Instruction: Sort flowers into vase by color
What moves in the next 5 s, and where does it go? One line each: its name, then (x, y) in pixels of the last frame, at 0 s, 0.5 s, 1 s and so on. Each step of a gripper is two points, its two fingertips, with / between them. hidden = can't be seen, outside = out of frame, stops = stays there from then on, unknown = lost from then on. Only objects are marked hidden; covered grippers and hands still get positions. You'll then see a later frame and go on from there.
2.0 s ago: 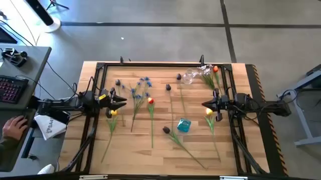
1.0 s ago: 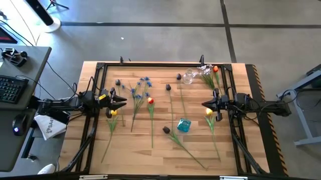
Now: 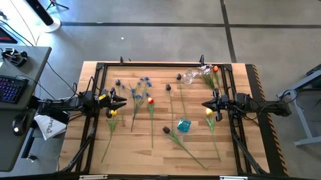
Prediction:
robot's right gripper: (202, 104)/(202, 104) (202, 104)/(202, 104) (202, 104)/(202, 104) (202, 102)/(202, 102) (216, 84)/(216, 84) (208, 86)/(208, 86) (197, 85)/(197, 85) (206, 112)/(209, 112) (208, 122)/(212, 122) stops

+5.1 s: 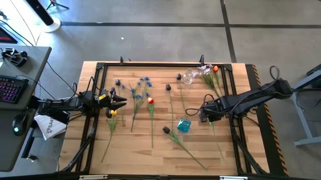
yellow tulip: (213, 127) (213, 80) (206, 51) (197, 51) (194, 55) (190, 57) (187, 60) stops
robot's left gripper: (127, 100)/(127, 104) (127, 100)/(127, 104) (127, 100)/(127, 104) (127, 100)/(127, 104) (127, 100)/(127, 104) (127, 100)/(127, 104) (127, 100)/(126, 103) (126, 95)/(126, 96) (129, 98)/(129, 98) (136, 115)/(138, 115) (135, 114)/(139, 115)
robot's right gripper: (209, 120)/(210, 120) (208, 72)/(209, 72) (206, 44)/(206, 44) (194, 47)/(194, 47) (194, 51)/(194, 51) (189, 55)/(193, 53) (200, 61)/(206, 58) (200, 86)/(205, 83) (199, 106)/(203, 102) (200, 112)/(203, 107) (201, 118)/(204, 113)

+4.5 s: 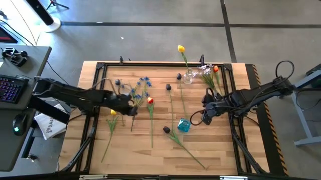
blue cornflower sprig: (138, 100) (139, 99) (139, 99) (140, 98) (145, 97) (152, 87) (165, 67) (169, 69) (172, 73) stops
red tulip: (151, 117) (151, 117) (151, 117) (152, 117) (153, 118) (156, 123) stops
robot's left gripper: (136, 115)/(138, 115) (135, 114)/(139, 115) (133, 112)/(136, 113) (134, 111)/(138, 113) (139, 112)/(139, 112) (144, 97)/(144, 97) (155, 90)/(155, 90) (158, 92)/(158, 92) (160, 95)/(160, 95) stops
robot's right gripper: (200, 112)/(203, 107) (201, 118)/(204, 113) (196, 117)/(200, 113) (193, 113)/(197, 109) (192, 113)/(196, 110) (187, 116)/(189, 112) (175, 97)/(177, 91) (164, 93)/(165, 86) (156, 91)/(159, 85) (169, 87)/(172, 81) (165, 97)/(170, 89)

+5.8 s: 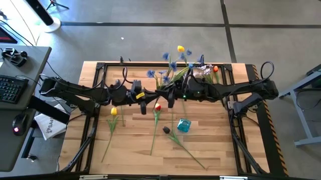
blue cornflower sprig: (173, 75) (181, 84) (190, 94) (193, 99) (191, 101) (189, 105) (186, 111) (184, 111) (184, 109) (185, 108) (185, 106)
robot's left gripper: (160, 94)/(160, 95) (156, 98)/(157, 101) (152, 99)/(154, 103) stops
robot's right gripper: (156, 90)/(157, 88) (166, 86)/(166, 85) (186, 108)/(186, 108) (183, 113)/(183, 113) (184, 115)/(184, 115) (185, 120)/(186, 113) (198, 132)/(197, 121) (228, 136)/(228, 127) (214, 123)/(217, 118) (207, 100)/(213, 98) (209, 94)/(215, 91)

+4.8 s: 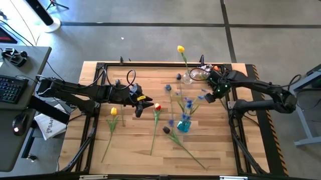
white flower sprig: (210, 82) (210, 82) (210, 82) (211, 81) (212, 80) (213, 79) (214, 67) (223, 43) (209, 41) (197, 47) (195, 54)
robot's right gripper: (208, 101)/(213, 99) (208, 89)/(214, 87) (208, 88)/(214, 85) (209, 86)/(212, 84) (211, 88)/(212, 87) (215, 88)/(215, 88) (215, 78)/(215, 78) (217, 50)/(217, 50) (199, 52)/(199, 52) (194, 56)/(194, 56) (192, 63)/(195, 58)

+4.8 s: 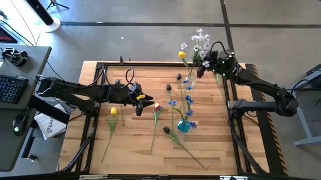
white flower sprig: (198, 51) (192, 58) stops
black tulip: (120, 97) (120, 97) (120, 97) (120, 97) (120, 97) (120, 97) (120, 97) (120, 97) (126, 92) (143, 78) (158, 78)
robot's left gripper: (153, 99)/(154, 103) (153, 99)/(154, 103) (153, 99)/(154, 103) (152, 101)/(153, 104) (139, 111)/(141, 113) (116, 98)/(120, 98) (115, 90)/(120, 89) (118, 92)/(121, 92) (127, 84)/(127, 84) (147, 75)/(147, 75) (161, 78)/(161, 78)
robot's right gripper: (193, 60)/(195, 58) (195, 70)/(199, 64) (207, 73)/(212, 67) (216, 84)/(221, 80) (207, 98)/(212, 95) (203, 103)/(207, 99) (202, 106)/(204, 102) (201, 105)/(202, 102) (206, 95)/(205, 92) (194, 95)/(194, 88) (166, 91)/(168, 80)

